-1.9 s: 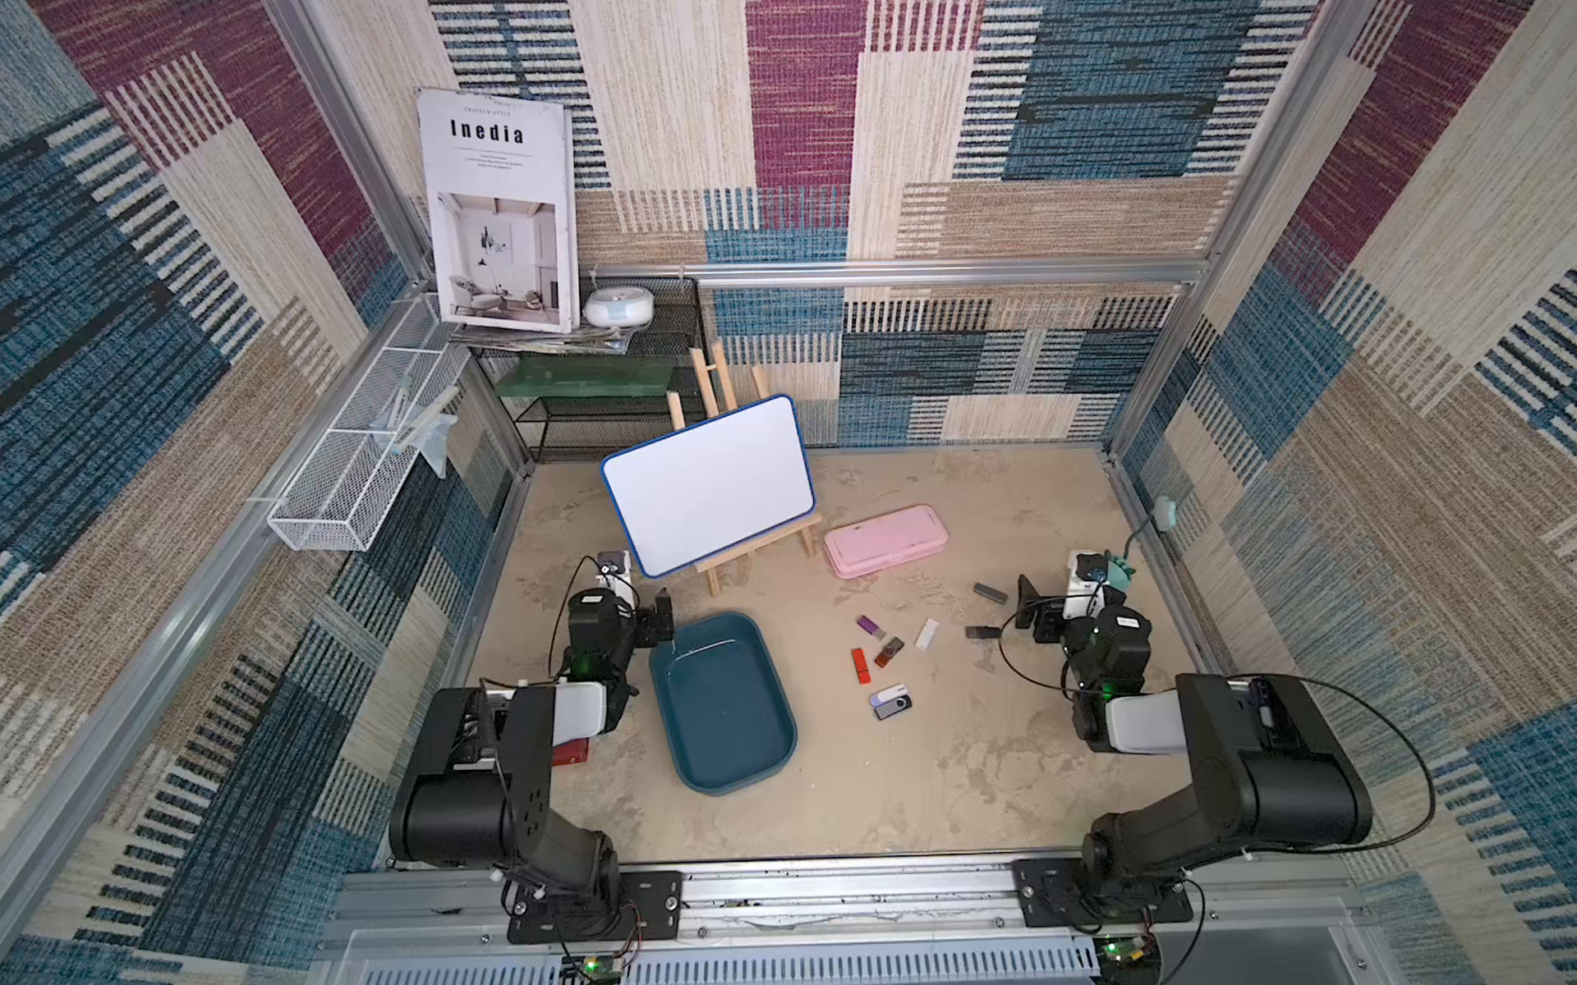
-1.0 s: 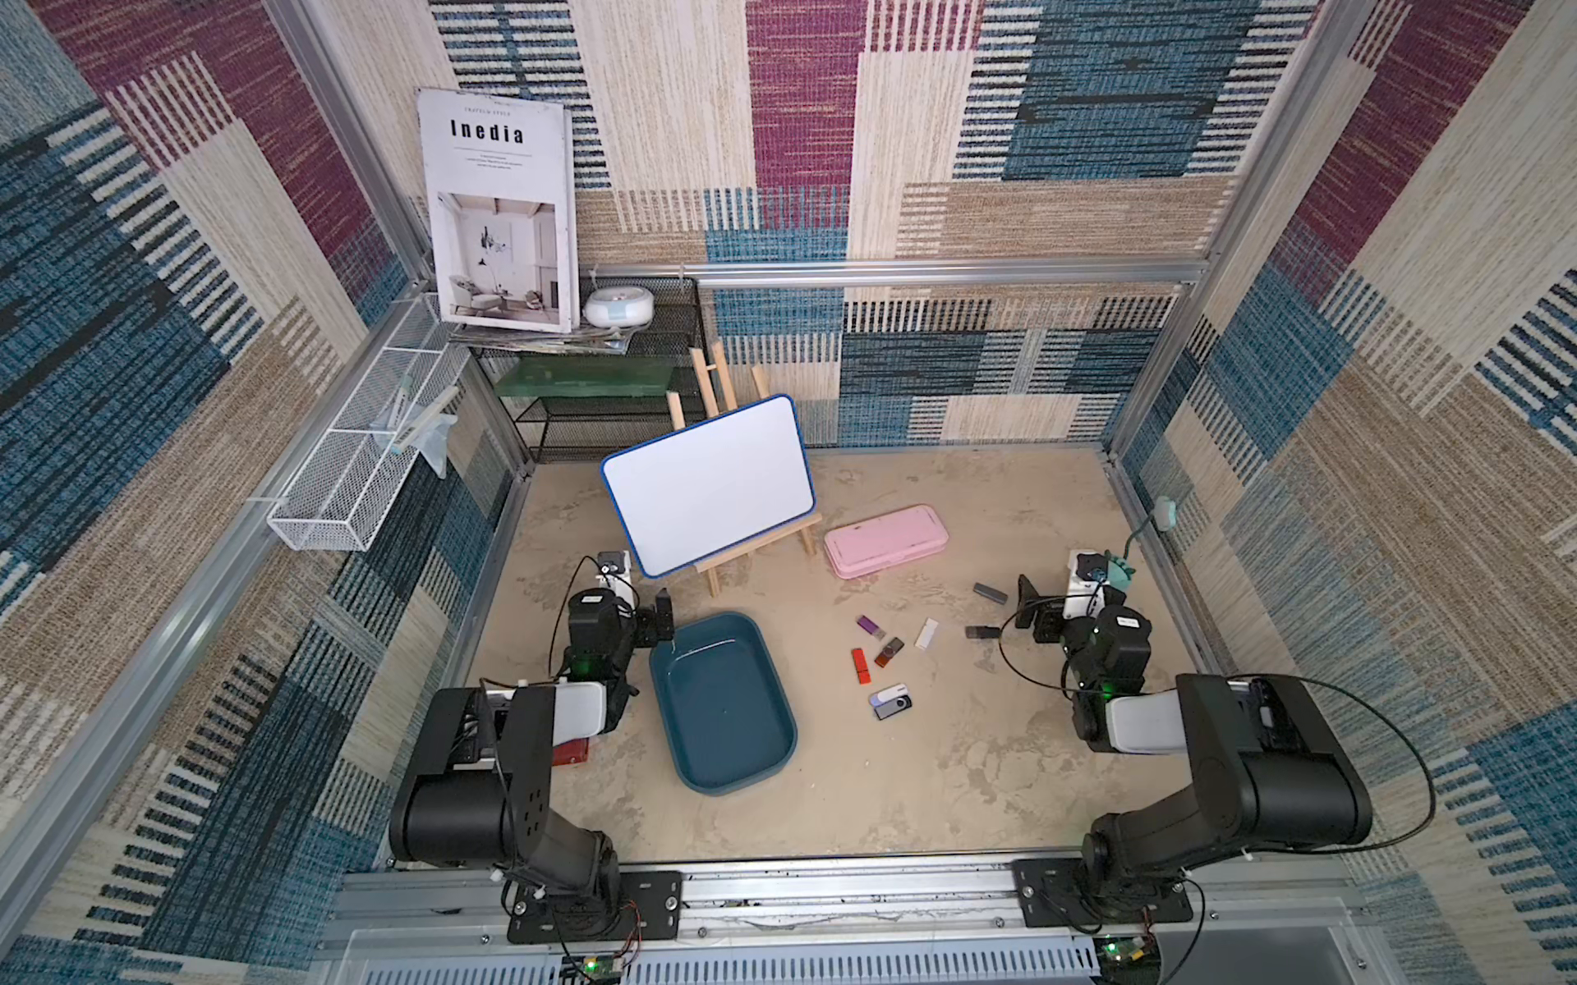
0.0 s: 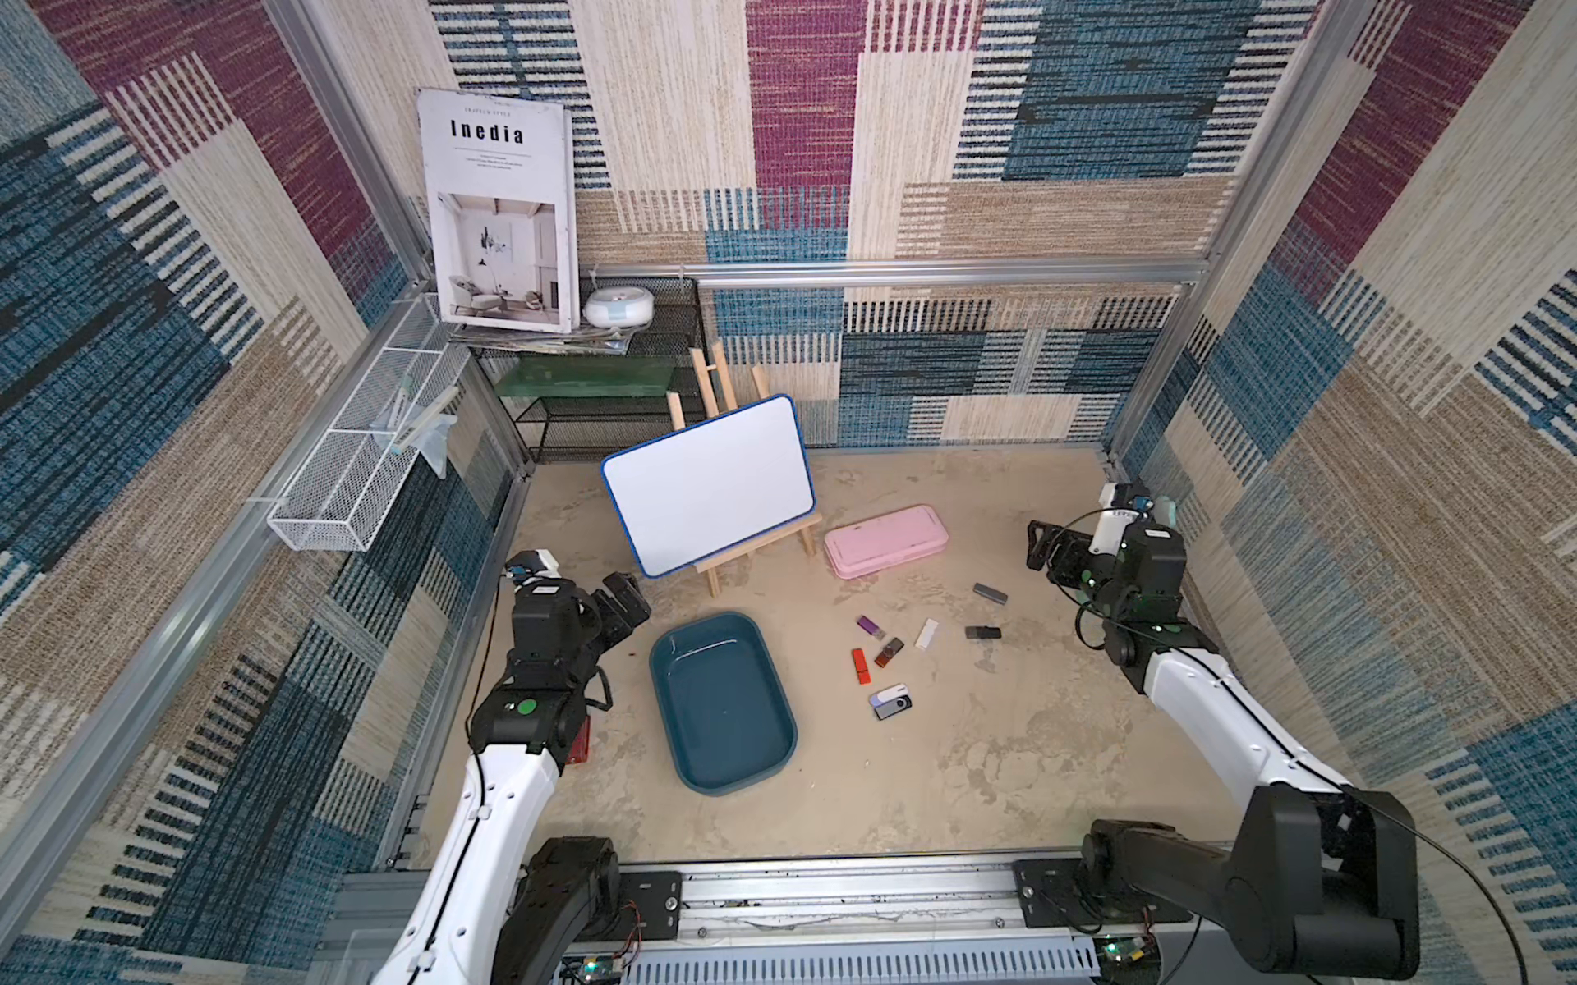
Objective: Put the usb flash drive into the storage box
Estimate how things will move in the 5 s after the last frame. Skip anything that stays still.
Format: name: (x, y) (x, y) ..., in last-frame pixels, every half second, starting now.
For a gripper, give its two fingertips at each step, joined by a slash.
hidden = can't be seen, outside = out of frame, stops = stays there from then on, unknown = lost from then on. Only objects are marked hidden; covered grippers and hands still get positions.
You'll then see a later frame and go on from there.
robot's left gripper: (577, 614)/(631, 577) (602, 642)/(660, 622) (613, 657)/(669, 641) (614, 658)/(669, 641) (615, 658)/(670, 641) (615, 658)/(670, 641) (615, 658)/(671, 641) (620, 659)/(675, 642) (618, 659)/(673, 642) (599, 658)/(656, 639) (598, 658)/(655, 639)
robot's right gripper: (1032, 524)/(1089, 538) (995, 588)/(1037, 606) (969, 618)/(1003, 634) (963, 613)/(996, 628) (962, 625)/(993, 630) (967, 631)/(985, 632) (967, 626)/(979, 627) (933, 591)/(944, 590) (760, 634)/(770, 629) (694, 676)/(703, 671) (675, 682)/(686, 679)

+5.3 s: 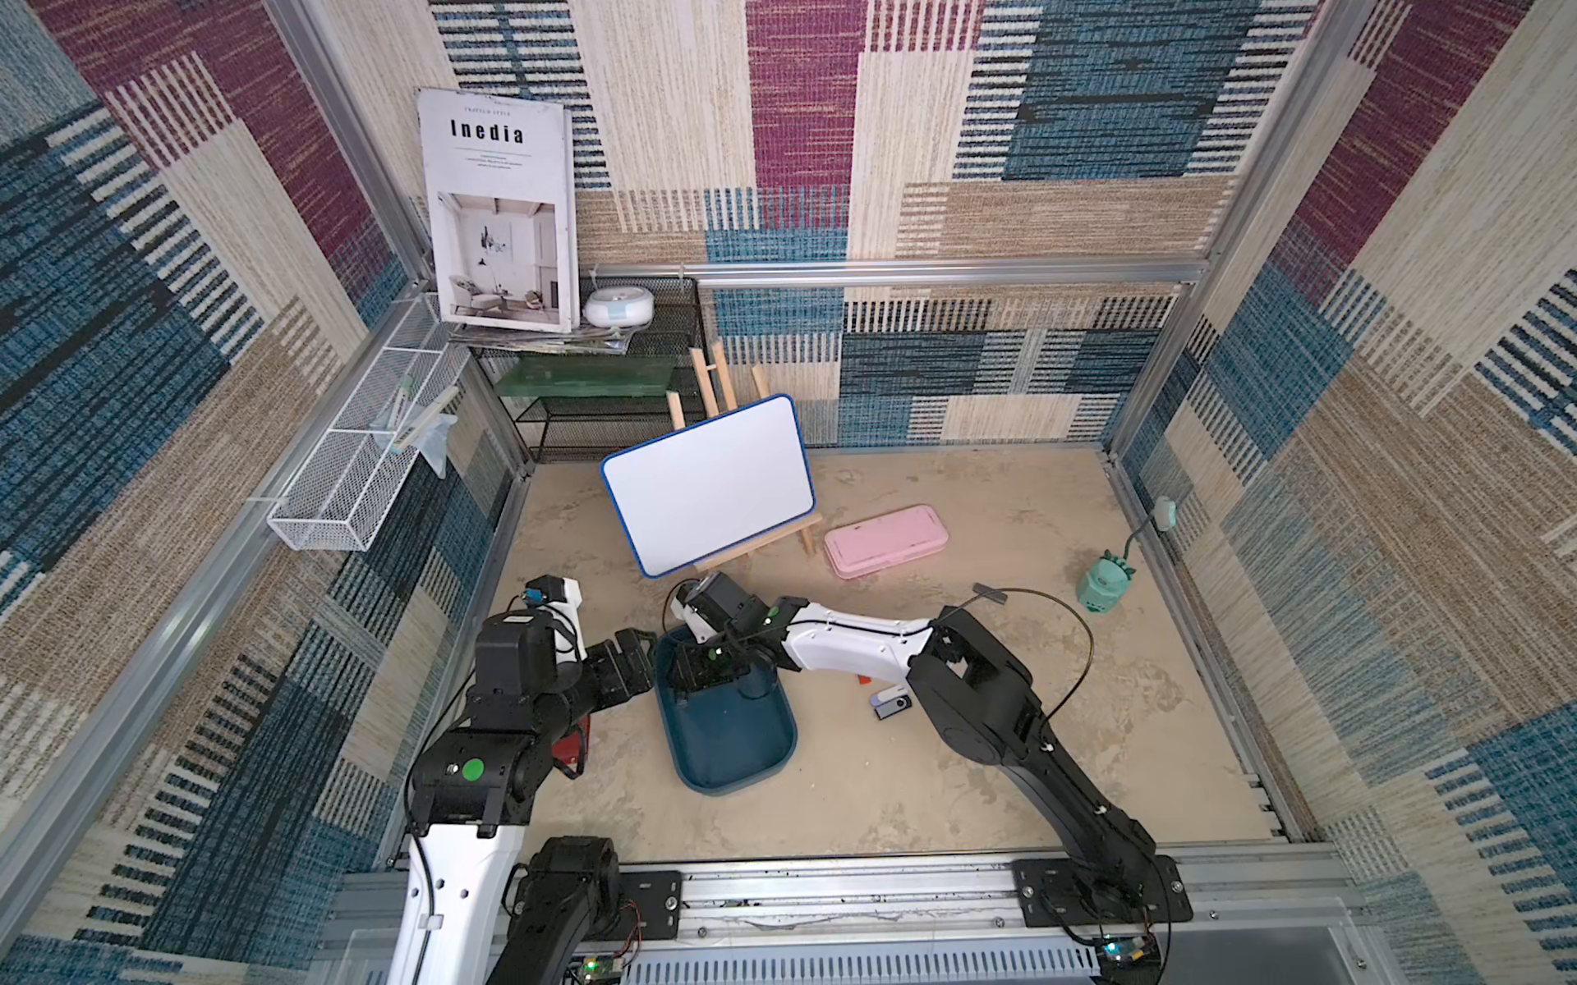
robot's left gripper: (598, 659)/(655, 639) (593, 659)/(648, 639) (643, 653)/(682, 645) (829, 724)/(861, 747) (879, 730)/(906, 753) (879, 719)/(903, 737) (873, 718)/(898, 736) (881, 705)/(907, 725) (882, 693)/(910, 719) (904, 709)/(924, 730) (905, 714)/(913, 722)
robot's right gripper: (666, 683)/(687, 678) (701, 645)/(727, 632) (935, 591)/(1003, 592) (994, 623)/(1057, 643) stops

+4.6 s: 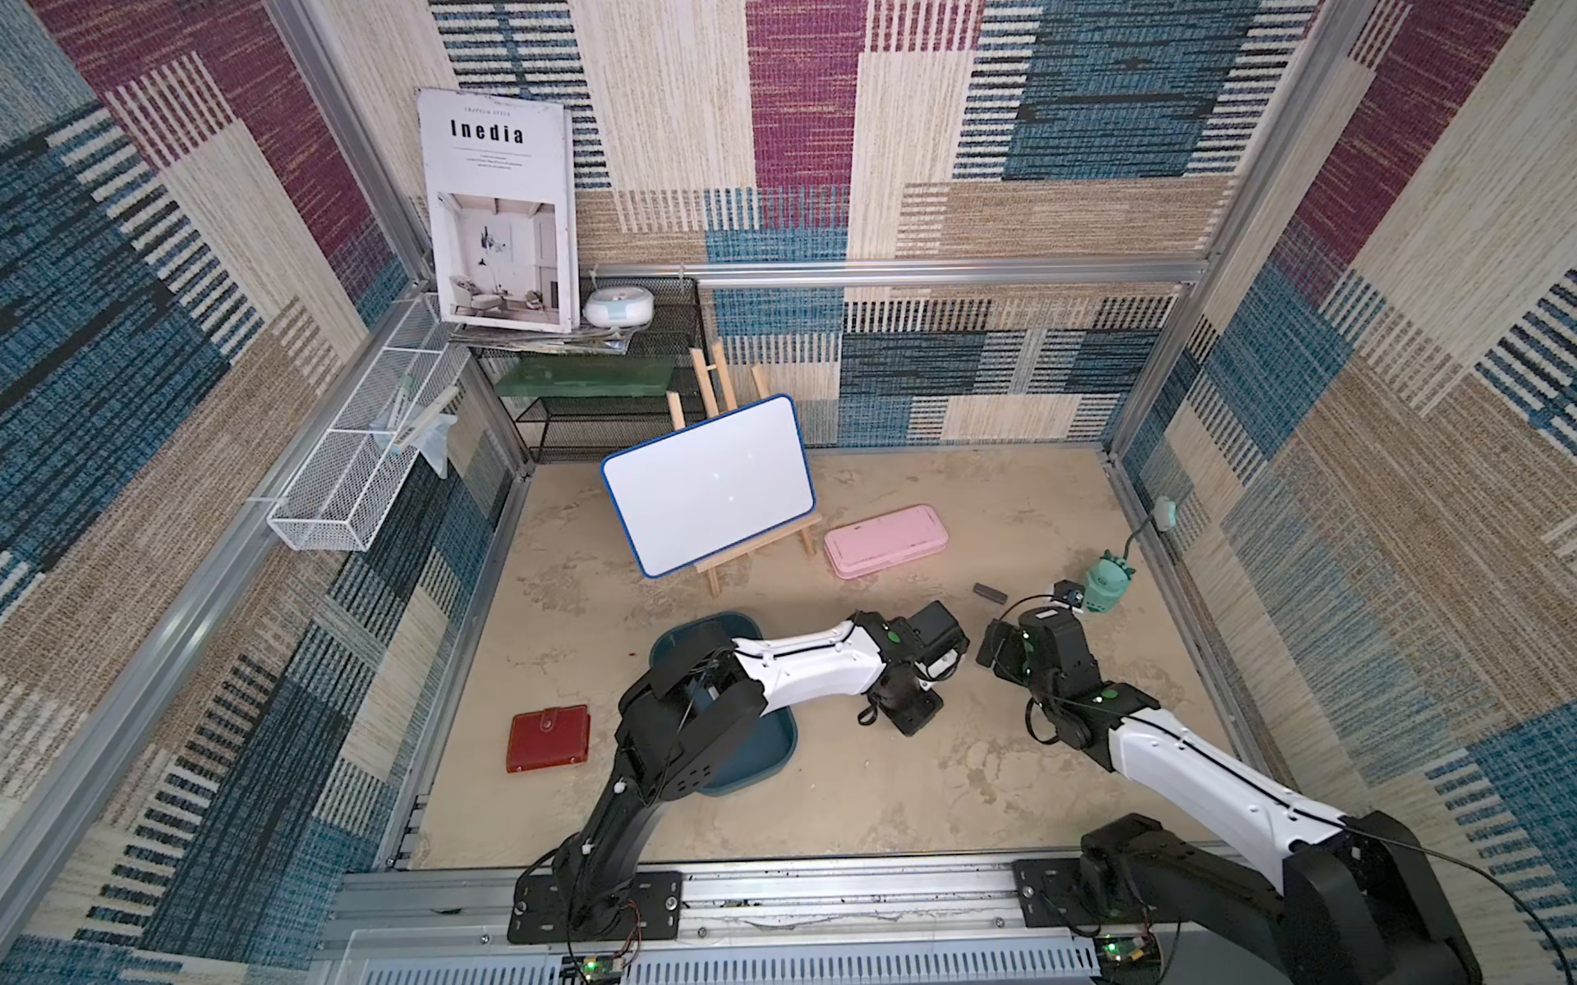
robot's left gripper: (902, 710)/(920, 729) (906, 714)/(913, 722) (885, 698)/(895, 705) (706, 696)/(719, 694) (700, 717)/(713, 716) (685, 761)/(698, 760) (652, 754)/(665, 752) (680, 735)/(692, 734) (674, 736)/(686, 736) (661, 736)/(673, 736) (660, 733)/(673, 733)

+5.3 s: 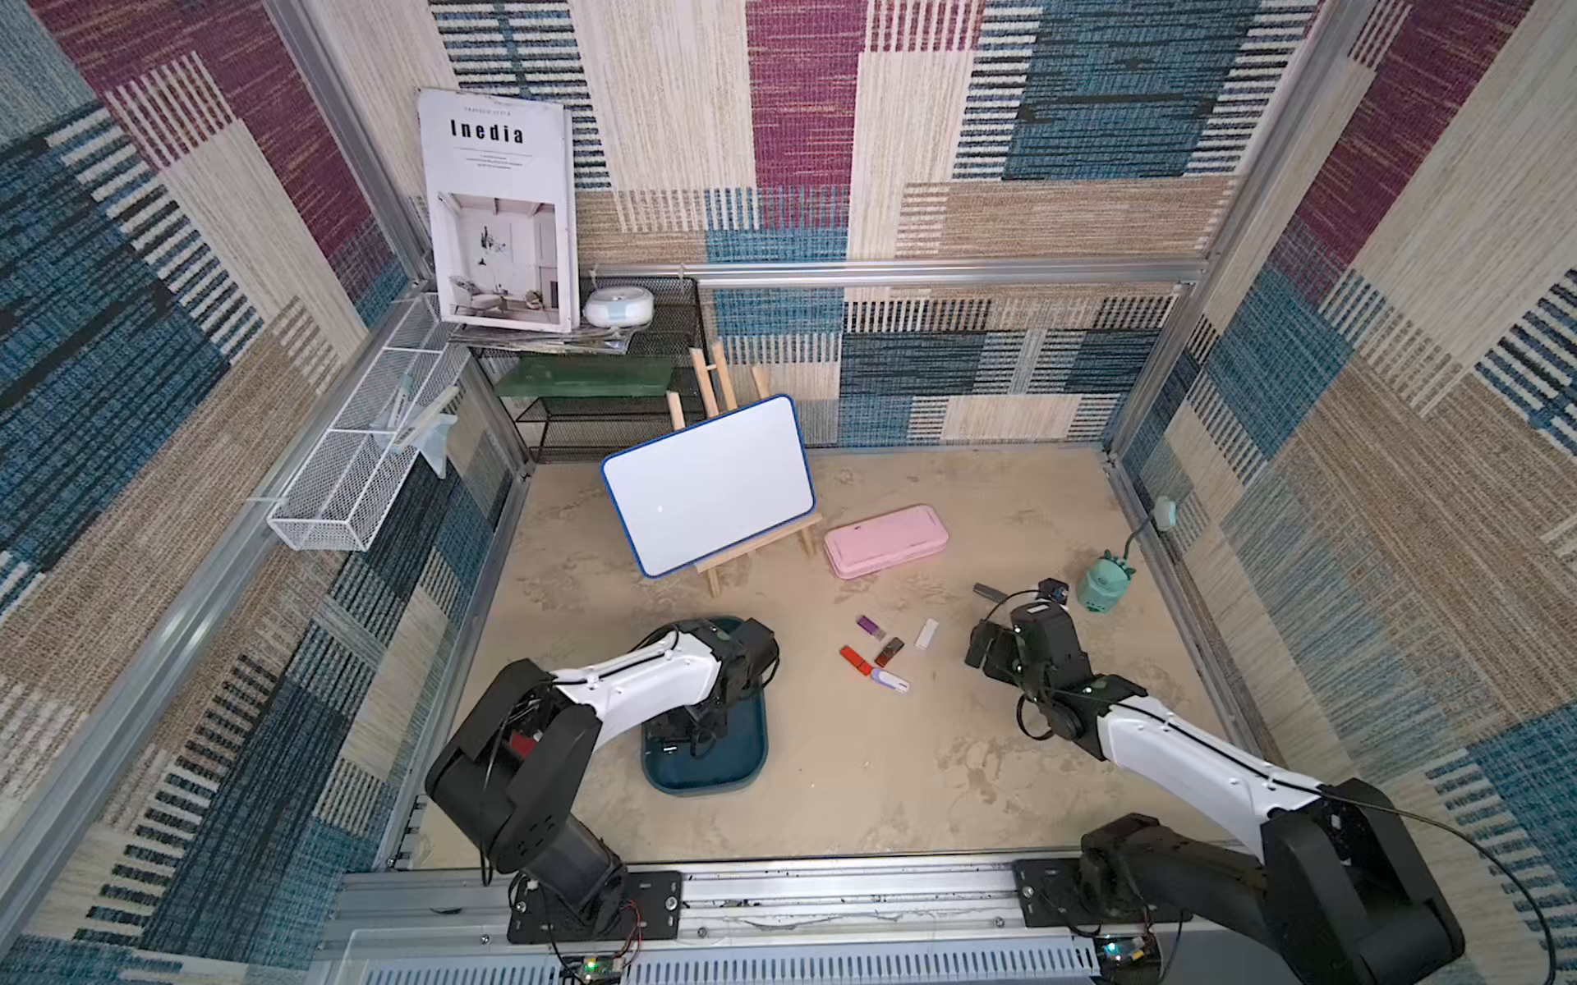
robot's left gripper: (658, 731)/(674, 731) (667, 714)/(685, 714) (681, 675)/(705, 677) (675, 700)/(700, 704) (679, 699)/(704, 704) (680, 699)/(704, 705) (680, 699)/(705, 705) (680, 699)/(705, 705) (679, 699)/(704, 704) (644, 687)/(670, 689) (609, 687)/(636, 684)
robot's right gripper: (975, 632)/(1034, 652) (975, 631)/(1033, 651) (984, 597)/(1045, 615) (954, 579)/(1012, 583) (951, 584)/(998, 587) (962, 600)/(1001, 603) (969, 594)/(993, 596) (978, 598)/(987, 598) (983, 601)/(992, 602) (897, 611)/(907, 610) (749, 645)/(758, 644)

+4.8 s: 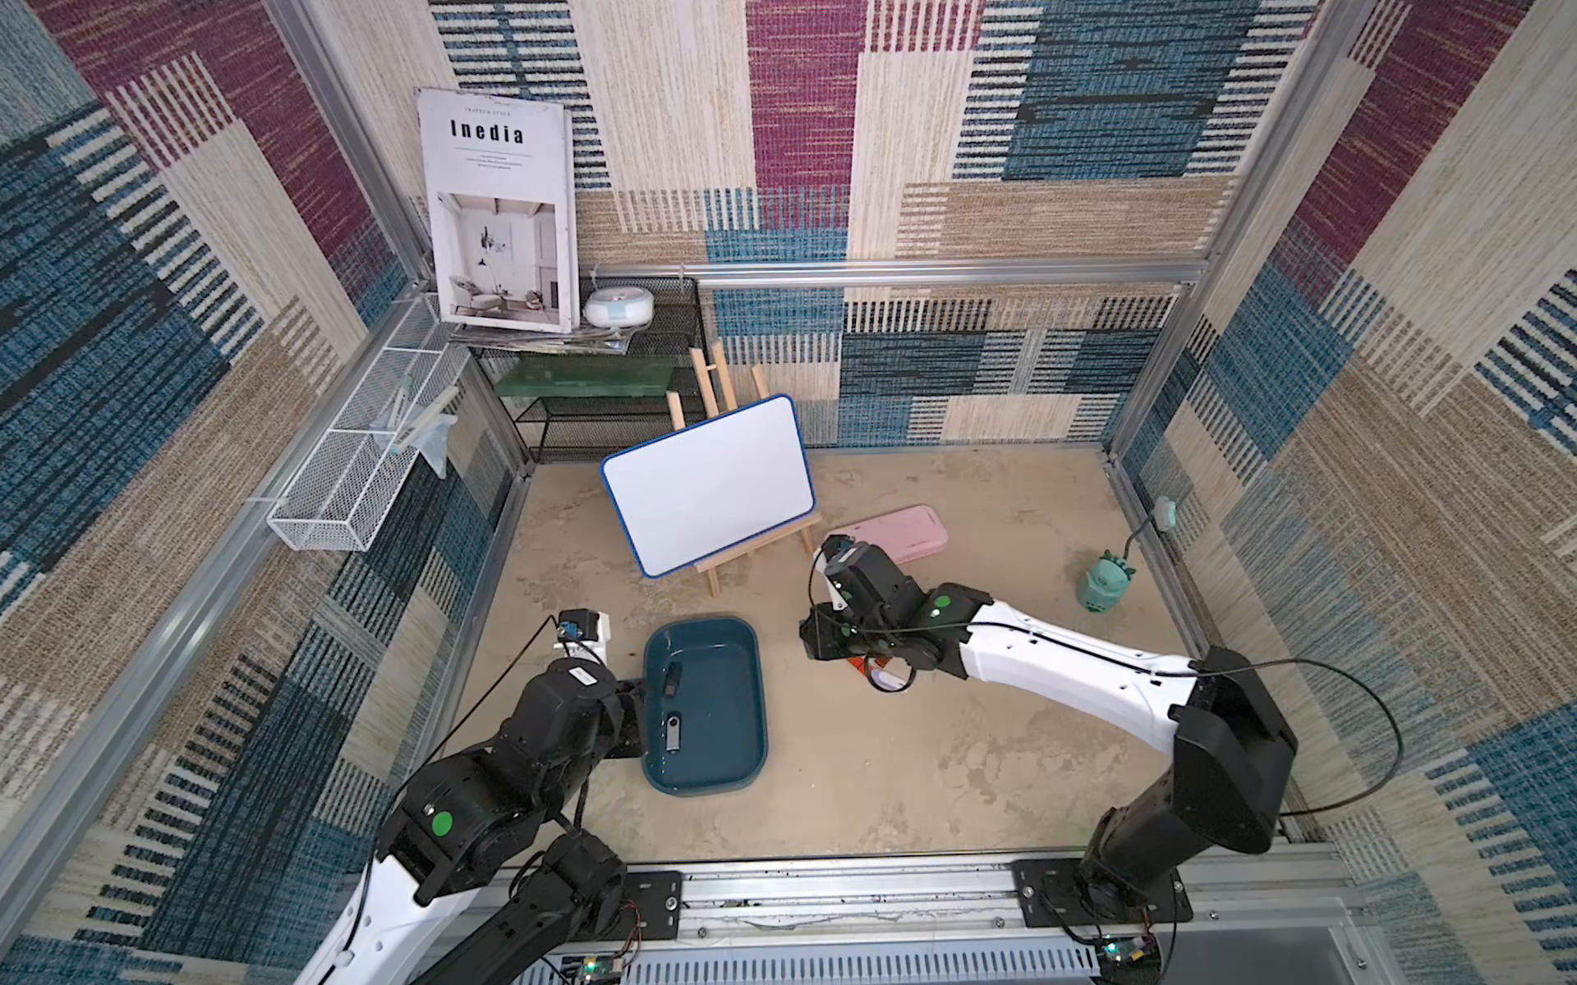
robot's left gripper: (617, 685)/(644, 684) (606, 687)/(634, 684) (607, 686)/(634, 684) (611, 687)/(639, 685) (612, 687)/(640, 685) (612, 687)/(640, 685) (638, 688)/(667, 688) (795, 700)/(820, 707) (894, 687)/(914, 697) (918, 684)/(936, 695) (902, 677)/(923, 689)
robot's right gripper: (803, 631)/(813, 630) (707, 656)/(717, 655) (691, 671)/(701, 671) (691, 677)/(701, 678) (688, 679)/(706, 680) (679, 661)/(706, 660) (813, 596)/(846, 597) (1000, 621)/(1035, 635) (1013, 638)/(1048, 653) stops

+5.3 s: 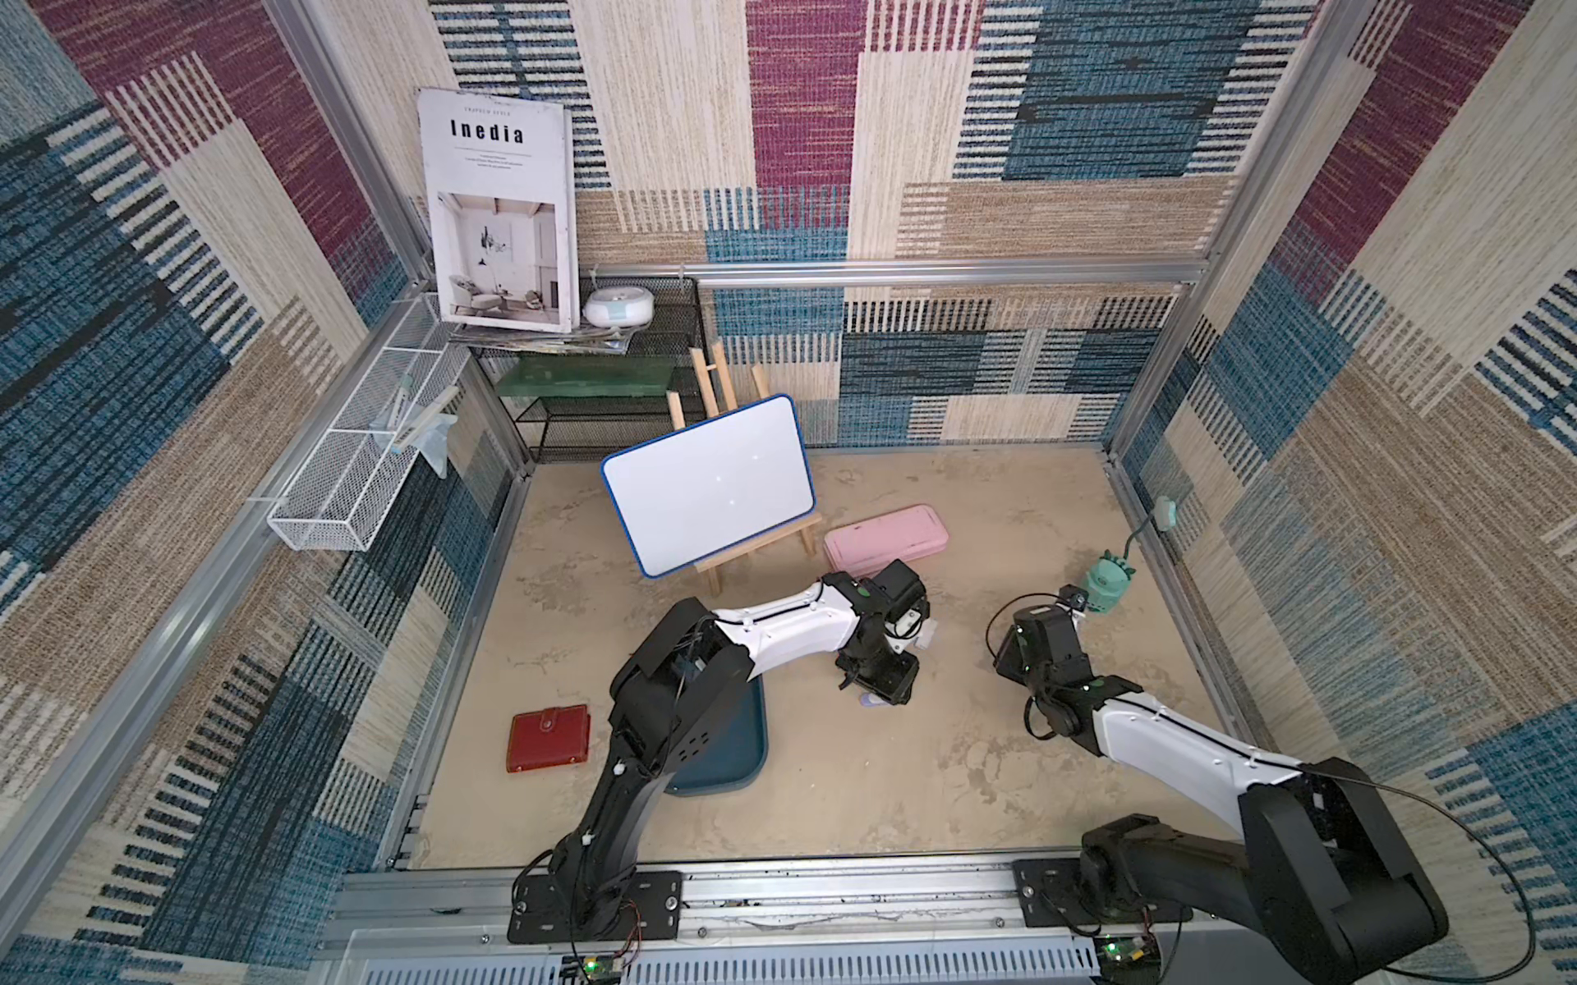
white and lilac usb flash drive: (872, 699) hidden hidden hidden hidden hidden hidden hidden hidden (695, 746) (695, 746)
robot's left gripper: (884, 688)/(906, 701) (874, 699)/(896, 714) (870, 708)/(881, 717) (867, 700)/(877, 708) (734, 692)/(748, 695) (699, 729)/(712, 729) (691, 741)/(704, 740) (689, 744)/(702, 743) (687, 732)/(708, 731) (687, 695)/(712, 696) (675, 701)/(701, 703)
robot's right gripper: (1010, 638)/(1046, 654) (1007, 637)/(1044, 653) (1004, 636)/(1041, 651) (1004, 636)/(1041, 651) (1001, 637)/(1038, 652) (1000, 638)/(1036, 653) (1000, 638)/(1036, 653) (999, 639)/(1036, 653) (999, 637)/(1036, 651) (981, 620)/(1019, 632) (922, 619)/(959, 626)

